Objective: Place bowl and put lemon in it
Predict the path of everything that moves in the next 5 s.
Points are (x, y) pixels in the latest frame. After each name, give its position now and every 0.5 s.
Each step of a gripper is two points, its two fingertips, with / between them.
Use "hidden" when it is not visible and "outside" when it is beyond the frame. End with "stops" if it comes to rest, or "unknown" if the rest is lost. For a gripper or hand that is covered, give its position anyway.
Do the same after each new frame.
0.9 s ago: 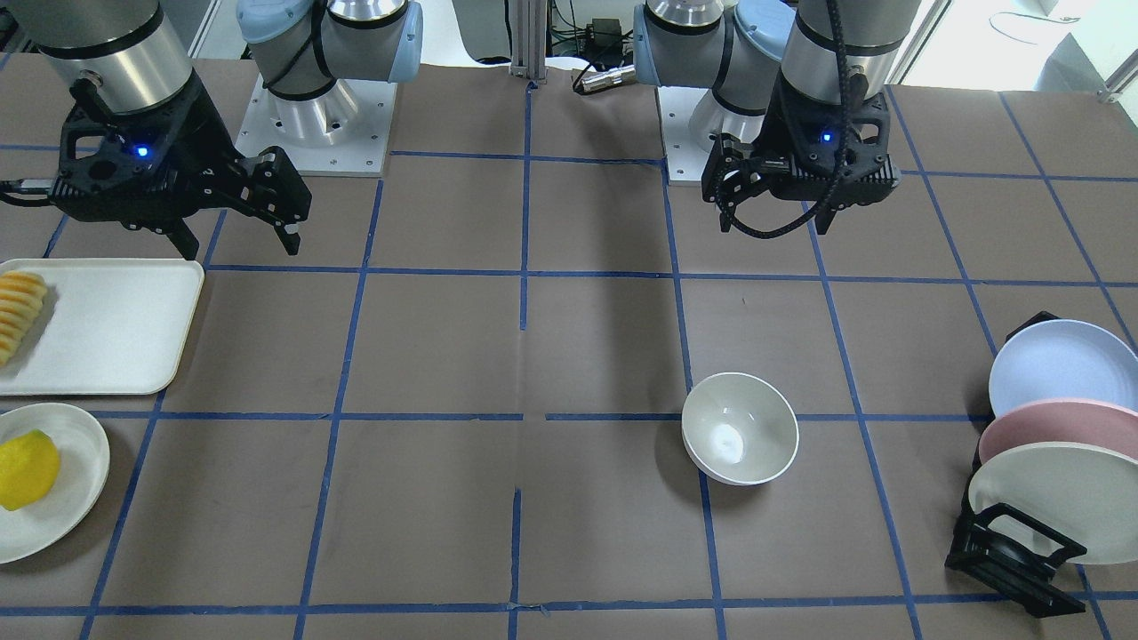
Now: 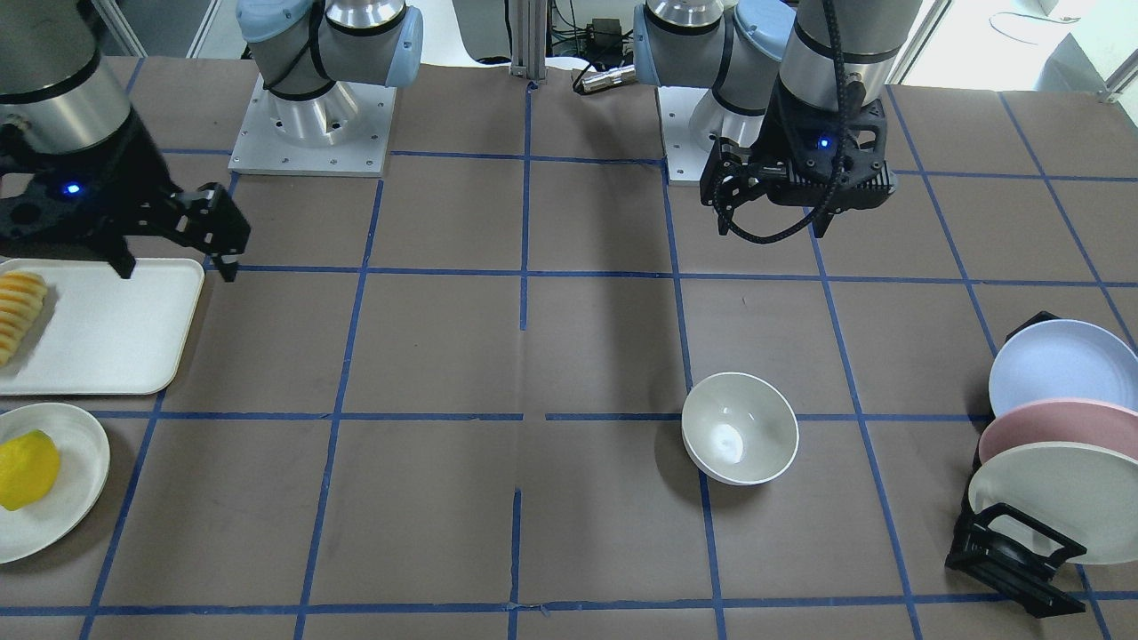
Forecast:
white bowl: (740, 428) (740, 428) (740, 428) (740, 428) (740, 428) (740, 428) (740, 428) (740, 428) (703, 435) (605, 412) (549, 401)
yellow lemon: (25, 469) (25, 469) (25, 469) (25, 469) (25, 469) (24, 460) (16, 390) (8, 320) (58, 287) (180, 280) (250, 279)
robot's left gripper: (811, 233)/(724, 231) (809, 240)/(723, 237) (842, 244)/(757, 246) (906, 283)/(827, 285) (906, 352)/(835, 351) (864, 413)/(798, 411) (831, 443)/(771, 441) (803, 448)/(769, 446) (781, 450)/(781, 450) (681, 427)/(681, 427) (573, 404)/(573, 404)
robot's right gripper: (230, 275)/(135, 272) (33, 286)/outside outside (8, 399)/outside (50, 443)/outside (52, 452)/(0, 453) (32, 427)/outside (12, 305)/outside (35, 260)/outside (194, 264)/(141, 260) (321, 258)/(271, 251)

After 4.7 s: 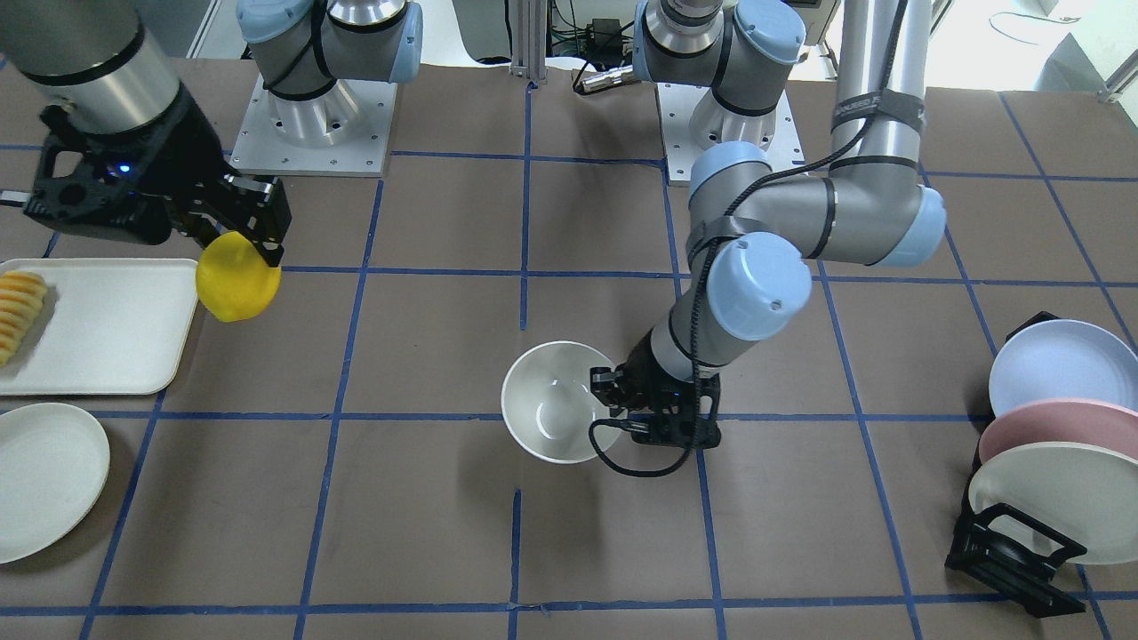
white bowl: (560, 402) (540, 400) (519, 397) stops
yellow lemon: (236, 277) (261, 280) (286, 283) (339, 309) (412, 351) (486, 394) (516, 408) (517, 403) stops
robot's left gripper: (618, 412)/(618, 412) (562, 402)/(562, 402) (565, 403)/(563, 402) (601, 402)/(557, 399) (688, 378)/(615, 379) (787, 301)/(707, 309) (797, 246)/(716, 253) (815, 245)/(733, 243) (832, 244)/(749, 242) stops
robot's right gripper: (273, 260)/(222, 254) (330, 259)/(280, 252) (333, 263)/(283, 256) (351, 288)/(301, 281) (476, 366)/(431, 362) (534, 394)/(495, 391) (538, 391)/(499, 388) (541, 380)/(479, 376) (494, 272)/(413, 264) (459, 237)/(375, 226) (358, 243)/(266, 239)

